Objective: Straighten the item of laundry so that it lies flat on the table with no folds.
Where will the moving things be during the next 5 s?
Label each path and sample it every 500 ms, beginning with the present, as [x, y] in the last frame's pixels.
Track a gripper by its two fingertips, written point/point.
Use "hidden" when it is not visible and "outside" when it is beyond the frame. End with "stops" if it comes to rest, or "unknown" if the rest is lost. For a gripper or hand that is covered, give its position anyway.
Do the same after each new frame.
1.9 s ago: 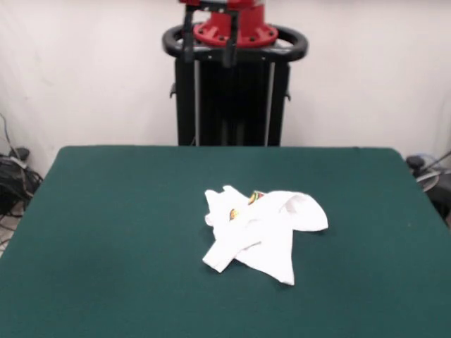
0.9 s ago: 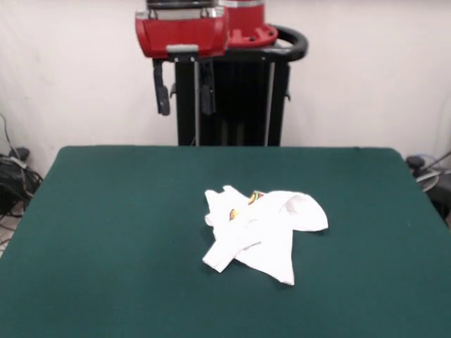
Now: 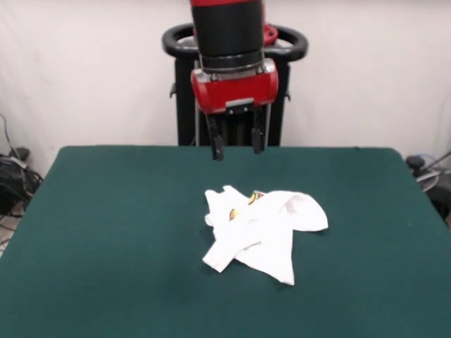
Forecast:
gripper: [256, 147]/[228, 152] [262, 159]/[238, 166] [261, 168]/[239, 175] [242, 172]/[221, 179] [232, 176]/[213, 182] [228, 177]/[209, 183] [236, 183]/[217, 189] [251, 189]/[234, 196] [274, 187]/[261, 194] [280, 193]/[266, 200] [246, 193]/[229, 198]

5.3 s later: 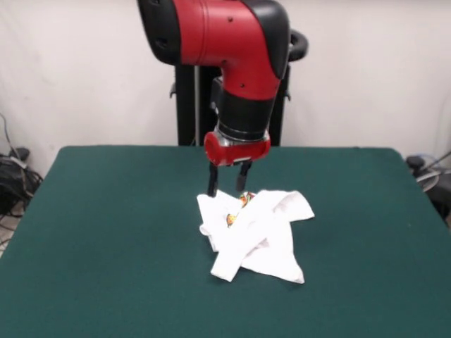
gripper: [237, 189]/[219, 193] [238, 189]/[220, 194] [235, 191]/[217, 196] [205, 190]/[186, 194] [209, 191]/[190, 195] [214, 190]/[195, 195] [223, 191]/[204, 196] [234, 197]/[214, 203] [230, 199]/[221, 202] [226, 200]/[226, 200] [230, 199]/[223, 201]

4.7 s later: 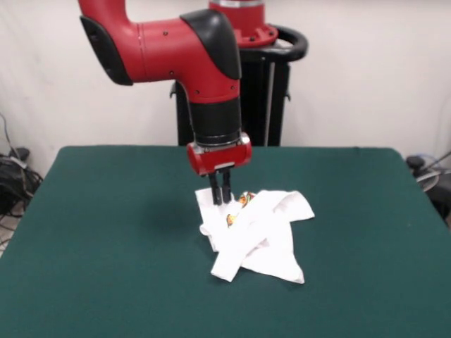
gripper: [226, 200]/[226, 200] [237, 198]/[217, 203] [240, 197]/[221, 203] [231, 187]/[211, 193] [232, 186]/[212, 192] [244, 188]/[225, 195] [254, 187]/[237, 194] [247, 183]/[231, 190] [230, 177]/[213, 182] [221, 181]/[203, 185] [215, 186]/[196, 190]

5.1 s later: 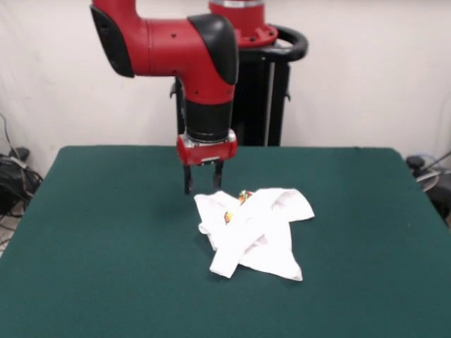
white printed towel: [252, 230] [252, 230] [252, 230] [254, 231] [257, 235] [257, 235] [250, 226] [224, 199] [211, 172] [196, 147] [196, 136]
gripper: [215, 186]/[197, 190] [222, 188]/[204, 193] [223, 189]/[205, 193] [235, 199]/[217, 204] [238, 200]/[223, 204] [232, 202]/[232, 202] [233, 183]/[233, 183] [214, 129]/[214, 129] [214, 79]/[214, 79] [210, 60]/[210, 60] [203, 43]/[203, 43]

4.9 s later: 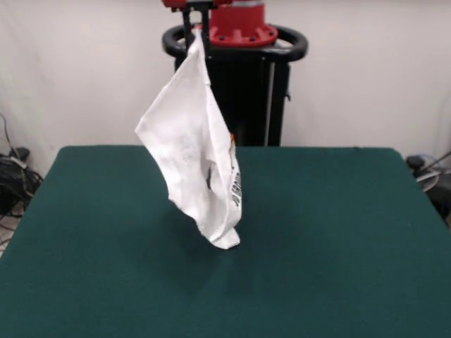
white printed towel: [193, 143] [202, 121] [264, 115] [312, 112] [335, 111] [328, 117] [320, 126] [316, 138] [310, 159] [301, 174] [298, 183]
gripper: [206, 59]/[206, 59] [210, 22]/[210, 22] outside outside outside [355, 12]/[355, 12] [340, 30]/[340, 30] [340, 40]/[340, 40] [325, 74]/[325, 74] [295, 102]/[295, 102] [281, 122]/[281, 122]

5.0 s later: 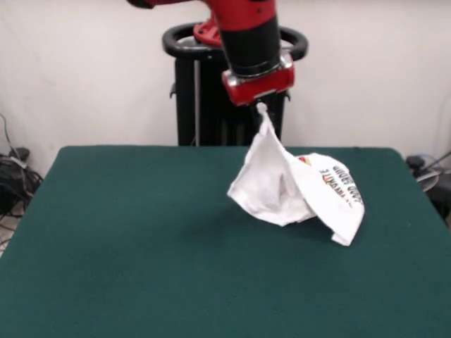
white printed towel: [298, 184] [291, 188] [290, 194] [295, 197] [295, 198] [293, 200] [285, 204] [274, 210] [269, 215] [260, 219] [253, 223]
gripper: [272, 126]/[272, 126] [251, 137]/[251, 137] [247, 152]/[247, 152] [258, 169]/[258, 169] [245, 182]/[245, 182] [221, 194]/[221, 194] [200, 203]/[200, 203] [189, 215]/[189, 215] [184, 224]/[184, 224] [173, 230]/[173, 230] [170, 233]/[146, 242]

